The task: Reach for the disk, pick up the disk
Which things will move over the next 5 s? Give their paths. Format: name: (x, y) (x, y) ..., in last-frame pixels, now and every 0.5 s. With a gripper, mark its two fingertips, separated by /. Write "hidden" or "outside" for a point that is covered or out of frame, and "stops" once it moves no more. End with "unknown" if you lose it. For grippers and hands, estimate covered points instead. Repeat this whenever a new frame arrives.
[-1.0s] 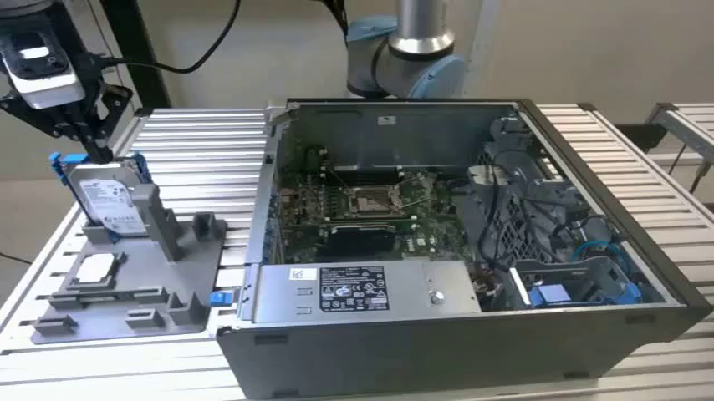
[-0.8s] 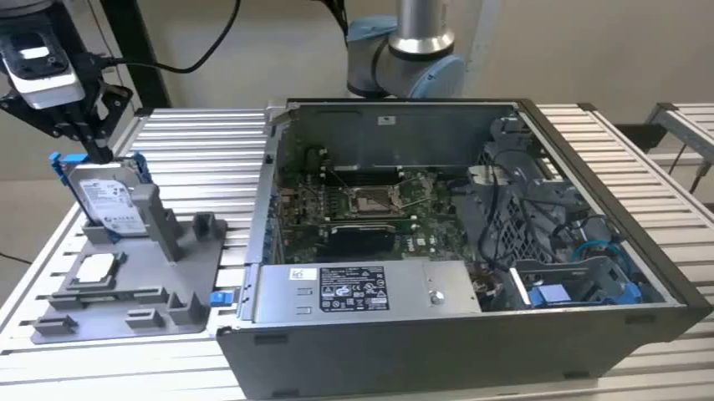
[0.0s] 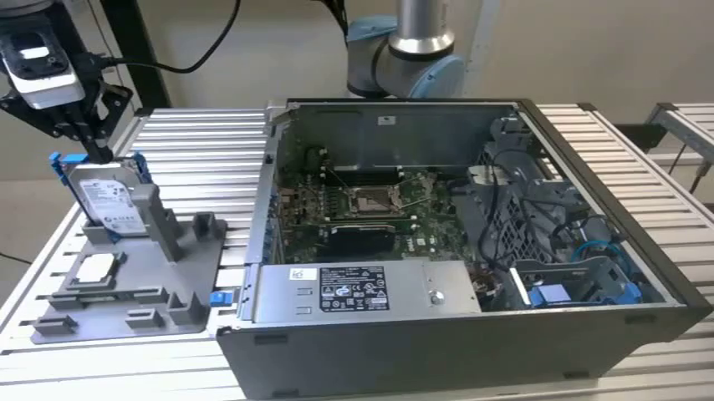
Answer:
gripper: (104, 161)/(104, 161) (104, 160)/(104, 160) (110, 152)/(110, 152) (108, 145)/(108, 145) (94, 142)/(94, 142) (80, 142)/(80, 142) (67, 143)/(67, 143) stops

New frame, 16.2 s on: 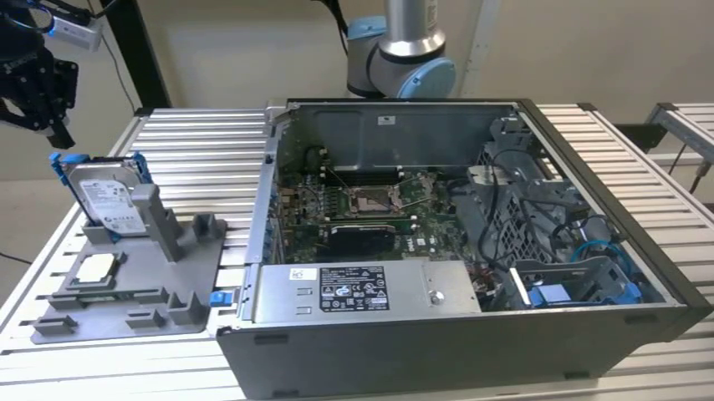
gripper: (64, 147)/(64, 147) (65, 148)/(65, 148) (65, 148)/(65, 148) (82, 123)/(37, 160) (84, 127)/(40, 165) (85, 131)/(45, 169) (87, 134)/(48, 172) (87, 135)/(52, 174) (88, 137)/(54, 176) (89, 141)/(57, 180) (90, 143)/(58, 182)

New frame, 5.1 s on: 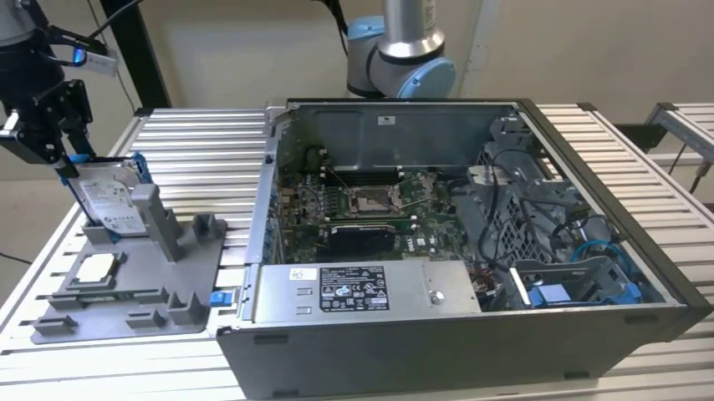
gripper: (90, 143)/(58, 182) (90, 143)/(58, 182) (90, 143)/(58, 182) (91, 145)/(59, 185) (92, 149)/(61, 188) (94, 152)/(63, 191) (95, 153)/(65, 193) (95, 154)/(65, 193) (97, 157)/(67, 196) (99, 160)/(70, 200) (102, 164)/(74, 204)

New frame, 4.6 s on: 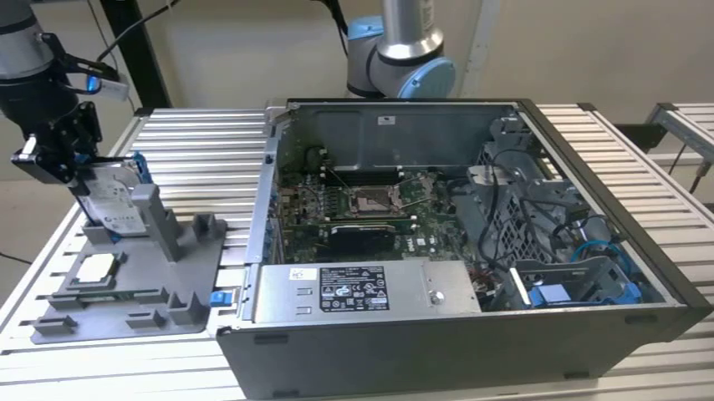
gripper: (100, 161)/(71, 201) (103, 165)/(75, 205) (105, 168)/(78, 207) (106, 169)/(79, 209) (106, 169)/(80, 209) (98, 194)/(98, 194) stops

